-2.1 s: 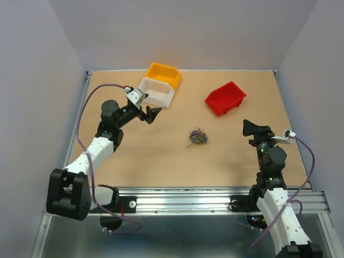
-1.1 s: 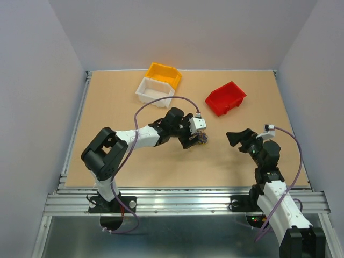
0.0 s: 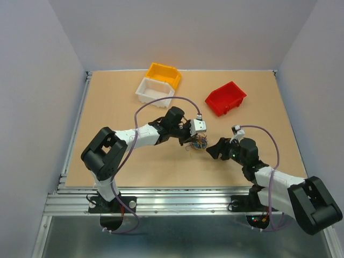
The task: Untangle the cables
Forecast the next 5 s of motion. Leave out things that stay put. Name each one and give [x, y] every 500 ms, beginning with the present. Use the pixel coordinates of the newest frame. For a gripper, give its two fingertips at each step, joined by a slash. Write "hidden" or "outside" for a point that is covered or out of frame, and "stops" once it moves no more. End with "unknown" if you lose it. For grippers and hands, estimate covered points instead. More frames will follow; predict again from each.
multicolored cable tangle: [199, 142] [198, 140] [196, 130] [181, 119] [184, 131] [188, 138] [194, 132] [197, 130] [197, 132] [201, 131] [208, 127]
yellow cable: [199, 143] [198, 140] [196, 130] [180, 118] [185, 130] [191, 137] [202, 134] [207, 133] [206, 135] [210, 133] [216, 129]
purple cable: [198, 141] [197, 139] [195, 130] [180, 118] [184, 129] [187, 138] [191, 132] [194, 130] [194, 132] [194, 129] [193, 122]
robot's left gripper: [197, 140]/[197, 140] [197, 141]/[197, 141] [185, 121]/[185, 121] [177, 114]/[177, 114] [186, 125]/[186, 125] [189, 130]/[189, 130] [187, 121]/[191, 135] [181, 117]/[184, 134] [191, 126]/[192, 133] [190, 129]/[190, 129] [178, 116]/[178, 116]
robot's right gripper: [205, 149]/[214, 148] [202, 143]/[204, 143] [212, 132]/[212, 132] [220, 130]/[224, 131] [205, 140]/[216, 138] [188, 141]/[197, 135] [193, 133]/[193, 133] [199, 129]/[200, 129] [196, 134]/[197, 134] [199, 133]/[201, 132] [219, 130]/[220, 130]

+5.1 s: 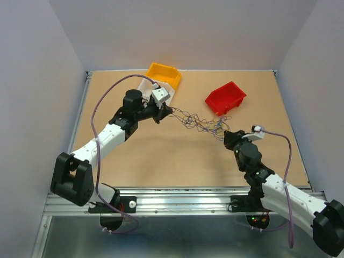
multicolored cable tangle: [210, 126] [180, 135] [167, 147] [172, 149] [168, 140] [178, 136] [190, 138] [181, 147] stops
yellow cable: [217, 127] [183, 135] [171, 148] [176, 148] [171, 129] [175, 121] [179, 126] [170, 138] stops
purple cable: [192, 120] [175, 125] [170, 136] [175, 132] [173, 95] [167, 84] [160, 102] [165, 113] [167, 112] stops
robot's left gripper: [172, 110]/[172, 110] [155, 100]/[155, 100] [176, 120]/[176, 120] [184, 117]/[184, 117] [189, 65]/[189, 65] [150, 39]/[150, 39] [150, 81]/[150, 81] [162, 91]/[162, 91] stops
robot's right gripper: [226, 130]/[228, 131] [237, 132]/[247, 140] [193, 142]/[205, 134] [166, 144]/[172, 133] [162, 139]/[164, 135] [179, 141]/[179, 141] [203, 130]/[213, 129] [169, 134]/[179, 119] [164, 135]/[171, 120] [178, 132]/[190, 119] [172, 136]/[177, 129]

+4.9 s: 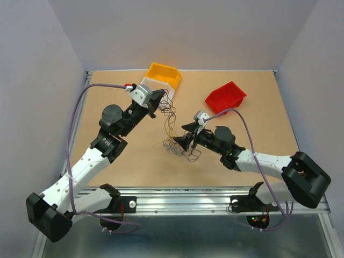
yellow cable: [172, 137] [175, 140] [175, 140] [178, 138] [181, 138] [197, 127] [213, 93] [215, 95] [222, 97] [221, 98] [227, 99]
purple cable: [168, 112] [171, 114] [190, 141] [191, 141] [190, 141] [191, 141] [194, 140] stops
robot's left gripper: [164, 90]/[164, 90] [154, 84]/[169, 93] [175, 96]/[186, 113] [192, 113]/[199, 130] [201, 119]/[206, 136] [199, 117]/[206, 128] [191, 115]/[199, 124] [171, 97]/[180, 103] [170, 93]/[179, 100] stops
robot's right gripper: [172, 138]/[180, 127] [182, 123]/[182, 123] [198, 117]/[198, 117] [196, 121]/[196, 121] [196, 123]/[196, 123] [213, 118]/[213, 118] [232, 80]/[232, 80] [214, 83]/[214, 83] [223, 79]/[223, 79] [224, 82]/[224, 82] [231, 88]/[231, 88]

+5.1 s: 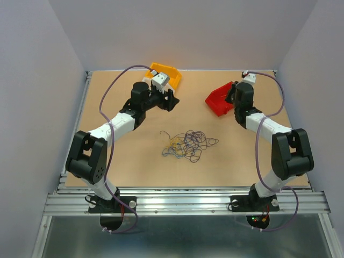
robot's right gripper: [229, 91]/[229, 91] [226, 93]/[226, 93] [231, 88]/[231, 88] [227, 94]/[231, 95] [226, 87]/[236, 93] [226, 97]/[232, 106] [222, 102]/[226, 110] [222, 106]/[223, 108] [224, 99]/[224, 99] [226, 100]/[226, 100] [229, 90]/[233, 95]

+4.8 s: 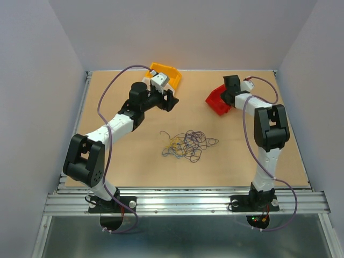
multicolored cable tangle: [185, 147] [185, 147] [185, 147] [185, 147] [185, 147] [184, 131] [186, 134] [187, 137] [189, 140] [190, 140] [194, 140]
purple cable: [195, 140] [195, 140] [195, 140] [195, 140] [196, 140] [195, 118] [194, 124] [195, 128] [198, 131] [199, 131] [216, 125]
robot's left gripper: [169, 93]/[179, 100] [172, 95]/[183, 105] [188, 111]/[195, 124] [188, 128]/[192, 140] [194, 135]/[194, 135] [189, 111]/[189, 111] [190, 116]/[190, 116] [186, 114]/[190, 127] [185, 110]/[189, 128] [192, 117]/[195, 133] [198, 130]/[198, 130]
robot's right gripper: [227, 97]/[227, 98] [233, 81]/[241, 89] [221, 100]/[233, 104] [224, 104]/[237, 106] [227, 106]/[239, 107] [212, 116]/[221, 112] [201, 124]/[206, 117] [202, 119]/[202, 119] [208, 116]/[208, 116] [210, 116]/[210, 116] [237, 112]/[237, 112]

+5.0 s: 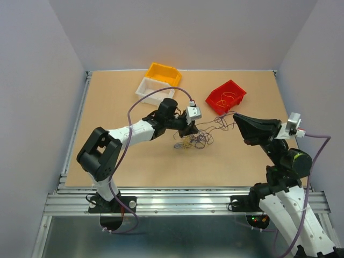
multicolored cable tangle: [194, 140] [193, 130] [175, 128] [167, 126] [160, 126] [159, 129] [159, 131] stops
purple cable: [216, 125] [230, 120] [182, 127] [170, 117] [163, 99] [132, 107] [120, 122] [141, 118] [151, 112] [154, 116] [158, 120]
robot's left gripper: [198, 131]/[198, 131] [186, 103]/[186, 103] [170, 98]/[170, 98] [167, 74]/[167, 74] [173, 43]/[173, 43] outside [117, 43]/[117, 43] [147, 72]/[147, 72] [152, 75]/[152, 75] [154, 76]/[154, 76] [157, 79]/[157, 79]
robot's right gripper: [234, 112]/[234, 112] [259, 122]/[259, 122] [246, 108]/[258, 105] [203, 117]/[211, 103] [160, 134]/[163, 119] [159, 125]/[159, 125] [158, 137]/[164, 121] [155, 148]/[157, 132] [157, 137]/[165, 124] [156, 140]/[161, 123] [160, 128]/[167, 110]

